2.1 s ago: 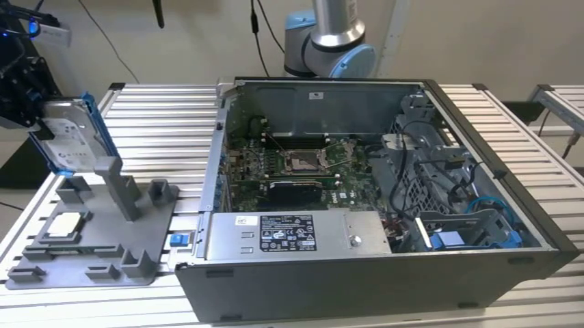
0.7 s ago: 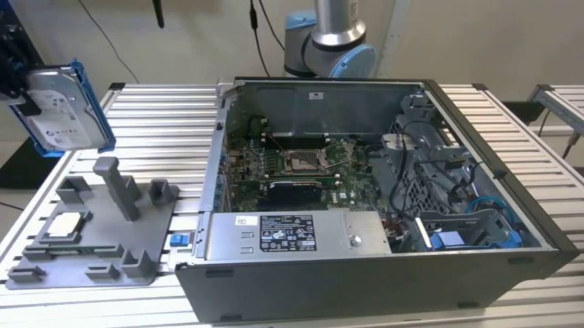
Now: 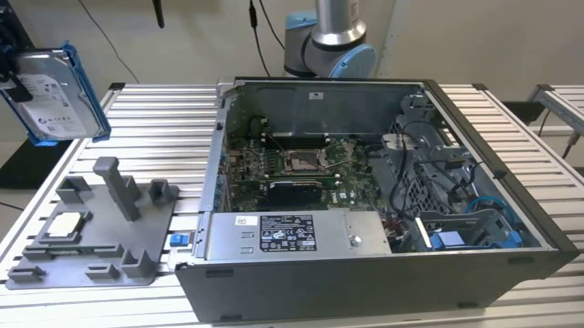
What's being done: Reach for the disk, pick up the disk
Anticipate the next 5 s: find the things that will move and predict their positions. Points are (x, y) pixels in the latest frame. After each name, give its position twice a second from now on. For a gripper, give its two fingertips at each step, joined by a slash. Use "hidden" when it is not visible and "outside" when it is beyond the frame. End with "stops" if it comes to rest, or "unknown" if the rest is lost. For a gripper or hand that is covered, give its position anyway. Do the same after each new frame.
hard disk in blue caddy: (53, 97) (48, 86) (42, 74) (35, 62) (29, 50) (24, 41) (22, 37) (21, 36) (21, 36) (26, 36) (33, 36)
gripper: (28, 93)/(28, 93) (22, 83)/(22, 83) (14, 70)/(14, 70) (5, 56)/(5, 56) outside outside outside outside outside outside outside

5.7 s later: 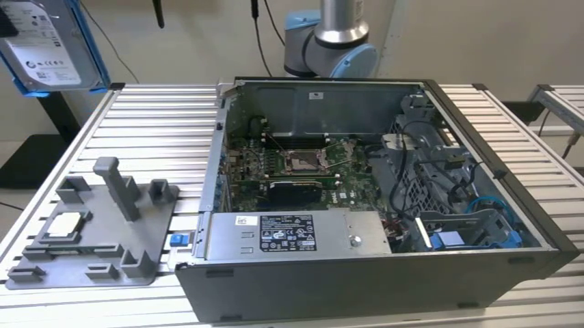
hard disk in blue caddy: (43, 36) (55, 36) (67, 36) (79, 36) (91, 36) (105, 36) (119, 36) (132, 36) (146, 36) (159, 36) (172, 36)
gripper: (15, 29)/(15, 29) (29, 29)/(29, 29) (43, 29)/(43, 29) (57, 29)/(57, 29) (72, 29)/(72, 29) (86, 29)/(86, 29) (100, 29)/(100, 29) (114, 29)/(114, 29) (128, 29)/(128, 29) (141, 30)/(141, 30) (155, 30)/(155, 30)

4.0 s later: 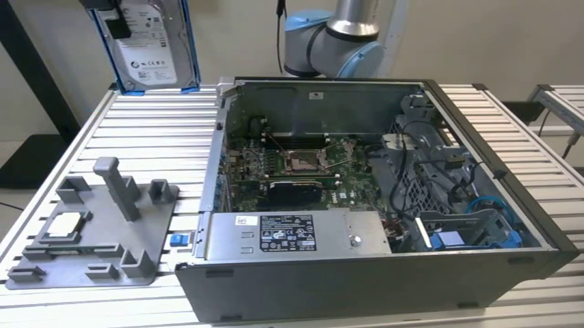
hard disk in blue caddy: (146, 36) (159, 36) (172, 36) (185, 36) (199, 36) (212, 36) (226, 36) (239, 36) (252, 36) (264, 36) (277, 36)
gripper: (128, 29)/(128, 29) (141, 30)/(141, 30) (155, 30)/(155, 30) (168, 30)/(168, 30) (182, 30)/(182, 30) (197, 30)/(197, 30) (211, 30)/(211, 30) (225, 30)/(225, 30) (239, 30)/(239, 30) (252, 31)/(252, 31) (263, 31)/(263, 31)

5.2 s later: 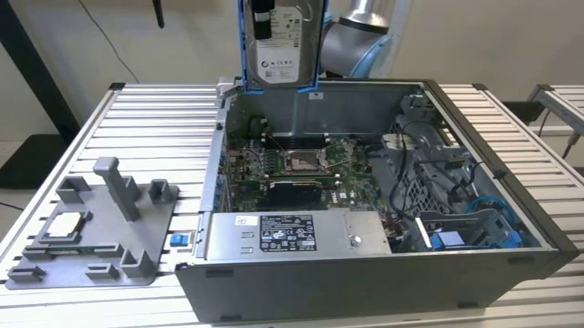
hard disk in blue caddy: (282, 36) (296, 37) (310, 37) (324, 37) (341, 37) (360, 37) (376, 37) (391, 37) (407, 38) (422, 38) (427, 39)
gripper: (268, 31)/(268, 31) (281, 31)/(281, 31) (295, 31)/(295, 31) (311, 31)/(311, 31) (327, 31)/(327, 31) (345, 32)/(345, 32) (362, 32)/(362, 32) (378, 32)/(378, 32) (394, 32)/(394, 32) (410, 33)/(410, 33) (420, 33)/(420, 33)

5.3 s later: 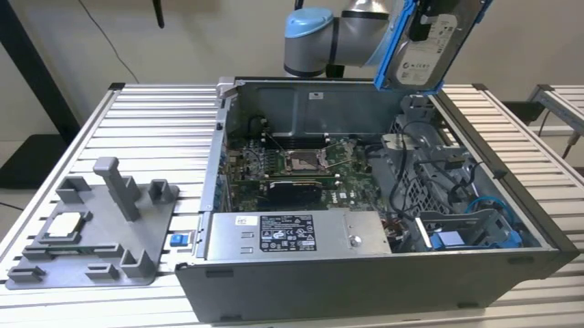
hard disk in blue caddy: (431, 39) (431, 39) (431, 40) (433, 41) (436, 43) (440, 47) (445, 52) (450, 56) (455, 61) (461, 67) (467, 72)
gripper: (420, 33)/(420, 33) (420, 33)/(420, 33) (420, 33)/(420, 33) (422, 34)/(422, 34) (424, 36)/(424, 36) (428, 40)/(428, 40) (432, 44)/(432, 44) (437, 49)/(437, 49) (442, 53)/(442, 53) (447, 58)/(447, 58) (453, 64)/(453, 64)

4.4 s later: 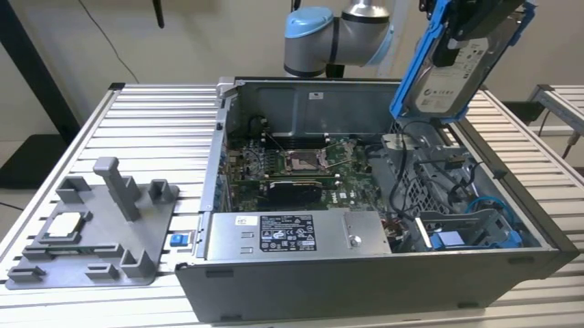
hard disk in blue caddy: (460, 66) (466, 71) (471, 75) (474, 76) (477, 76) (480, 76) (485, 75) (490, 76) (497, 80) (504, 88) (508, 93)
gripper: (446, 57)/(446, 57) (451, 63)/(451, 63) (456, 67)/(456, 67) (458, 68)/(458, 68) (462, 69)/(462, 69) (463, 69)/(463, 69) (465, 69)/(465, 69) (473, 69)/(473, 69) (478, 74)/(478, 74) (485, 82)/(485, 82) (489, 93)/(489, 93)

